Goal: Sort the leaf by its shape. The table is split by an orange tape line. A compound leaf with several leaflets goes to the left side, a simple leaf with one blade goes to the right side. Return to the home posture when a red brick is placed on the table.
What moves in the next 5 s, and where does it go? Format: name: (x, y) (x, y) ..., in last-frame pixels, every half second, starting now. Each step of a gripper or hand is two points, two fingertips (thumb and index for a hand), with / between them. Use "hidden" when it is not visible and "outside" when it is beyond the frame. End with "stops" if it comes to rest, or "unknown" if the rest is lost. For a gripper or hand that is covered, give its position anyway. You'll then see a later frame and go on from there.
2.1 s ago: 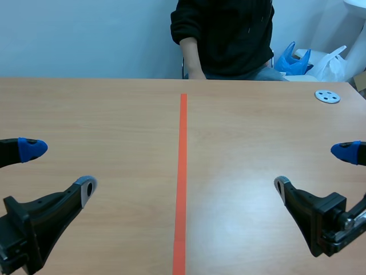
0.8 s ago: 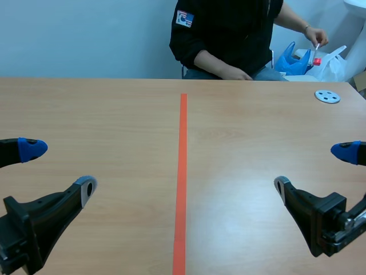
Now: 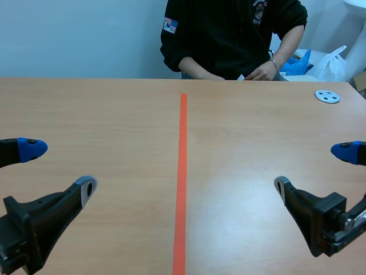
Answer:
small white card with green lobed leaf on red brick: (241, 81) (219, 115) (197, 149) (180, 176) stops
hand on the left: (233, 83)/(230, 88) (218, 113)/(207, 118) (202, 143)/(185, 149) (189, 167)/(166, 173) outside outside outside outside outside outside outside
robot's right gripper: (291, 177)/(345, 152) (291, 177)/(345, 152) (291, 177)/(345, 152) (291, 177)/(345, 152) (291, 177)/(345, 152) (291, 177)/(345, 152) (291, 177)/(345, 152) (291, 178)/(345, 152) (281, 175)/(329, 147) (229, 180)/(263, 150) (181, 180)/(214, 151)

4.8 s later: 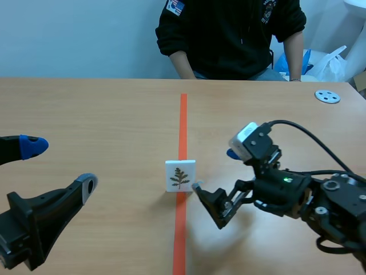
small white card with green lobed leaf on red brick: (180, 176) (177, 177) (174, 179) (188, 172) (270, 133) (329, 116) (342, 131) (334, 142) (326, 152) stops
large white card with grey branching leaf on blue brick: hidden hidden hidden hidden hidden hidden (305, 72) (274, 78) (243, 84) (240, 83) (238, 82)
hand on the right: outside outside outside (291, 64)/(296, 67) (299, 76)/(306, 77) (308, 73)/(316, 73) (305, 61)/(310, 63) (277, 69)/(282, 71) (249, 76)/(253, 80) (245, 75)/(248, 79) (242, 74)/(245, 79)
robot's right gripper: (200, 180)/(233, 152) (161, 193)/(193, 161) (172, 184)/(183, 173) (174, 174)/(175, 173) (253, 117)/(255, 116) (336, 120)/(338, 121) (340, 132)/(343, 132) (328, 148)/(338, 150) (317, 126)/(363, 131) (335, 118)/outside (294, 166)/(351, 147)

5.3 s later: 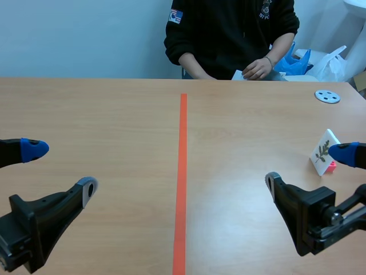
large white card with grey branching leaf on blue brick: (238, 82) hidden hidden (189, 149) (182, 172) (182, 172) (182, 172) (182, 172) (181, 173) (197, 158) (224, 132)
hand on the left: outside outside (245, 35)/(241, 37) (204, 175)/(165, 167) (208, 165)/(144, 164) (214, 93)/(195, 94) outside outside outside outside outside
hand on the right: (242, 73)/(245, 78) (273, 80)/(279, 82) (297, 86)/(307, 85) outside outside outside outside (306, 67)/(311, 69) (294, 75)/(299, 76) (302, 71)/(307, 71) (328, 56)/(333, 55)
robot's right gripper: (283, 175)/(343, 154) (283, 167)/(343, 147) (283, 167)/(343, 147) (283, 167)/(343, 147) (278, 171)/(336, 149) (270, 164)/(319, 140) (221, 188)/(258, 159) (169, 193)/(203, 164) (176, 186)/(192, 172) (183, 178)/(185, 176) (221, 140)/(224, 138)

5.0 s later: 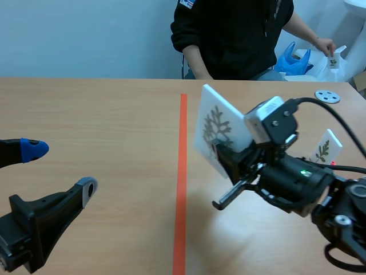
large white card with grey branching leaf on blue brick: (224, 132) (307, 130) (330, 148) (335, 159) (340, 167) stops
small white card with oval leaflets on green brick: (333, 61) hidden hidden hidden hidden hidden hidden hidden hidden (226, 93) (181, 183)
hand on the left: outside outside outside outside outside outside outside outside outside (214, 93)/(213, 104) (193, 173)/(166, 179)
hand on the right: (328, 56)/(333, 55) (293, 76)/(300, 76) outside outside outside outside outside outside outside outside outside
robot's right gripper: (221, 140)/(224, 138) (310, 137)/(313, 136) (325, 158)/(327, 158) (334, 167)/(337, 167) (336, 170)/(349, 172) (329, 158)/outside (358, 115)/outside (342, 148)/outside (308, 152)/(364, 140) (277, 163)/(332, 147) (277, 160)/(333, 145)

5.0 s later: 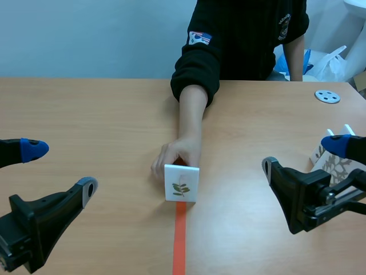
small white card with oval leaflets on green brick: (181, 183) (181, 185) (181, 185) (181, 185) (179, 187) (173, 192) (209, 183) (246, 175) (277, 194) (304, 194) (311, 192)
hand on the left: (193, 173)/(166, 179) (209, 137)/(172, 146) outside outside (209, 81)/(203, 88) (209, 81)/(203, 88) (209, 80)/(204, 86) (209, 78)/(205, 84) (210, 79)/(205, 84) (211, 82)/(206, 88) outside
hand on the right: outside outside outside (280, 58)/(285, 62) (276, 72)/(281, 73) (277, 72)/(281, 73) (285, 77)/(291, 77) (294, 81)/(300, 81) (288, 85)/(295, 85) (291, 86)/(300, 84) (270, 83)/(278, 83)
robot's right gripper: (277, 160)/(333, 145) (249, 158)/(300, 140) (200, 179)/(241, 153) (162, 199)/(197, 168) (165, 194)/(183, 178) (173, 187)/(175, 185) (189, 160)/(191, 159) (245, 167)/(248, 166) (278, 185)/(281, 184) (302, 189)/(305, 189) (317, 186)/(321, 186)

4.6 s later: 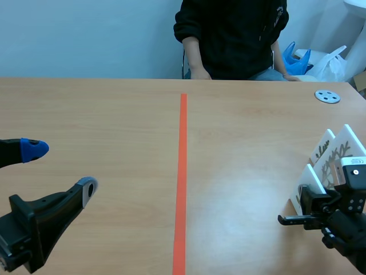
small white card with star-shaped leaf: hidden hidden (237, 82) (238, 82) (231, 77) (191, 136) (182, 171) (182, 174) stops
hand on the left: (212, 83)/(206, 89) outside outside outside (220, 76)/(218, 87) (202, 135)/(179, 145) (205, 165)/(159, 171) outside outside outside outside
hand on the right: (292, 86)/(301, 84) (265, 82)/(272, 83) (238, 78)/(244, 81) (256, 79)/(261, 83) outside outside outside outside outside outside outside
robot's left gripper: (49, 168)/(90, 195) (49, 168)/(90, 195) (49, 168)/(90, 195) (49, 168)/(90, 195) (49, 168)/(90, 195) (49, 168)/(90, 195) (49, 168)/(90, 195) (68, 173)/(105, 201) (106, 176)/(136, 200) (153, 178)/(180, 204) (181, 171)/(203, 191)
robot's right gripper: (310, 188)/(313, 188) (315, 186)/(323, 186) (310, 180)/(334, 181) (323, 137)/(351, 137) (302, 124)/(361, 115) (255, 170)/(310, 152) (224, 181)/(280, 155) (225, 176)/(281, 150) (225, 173)/(282, 147) stops

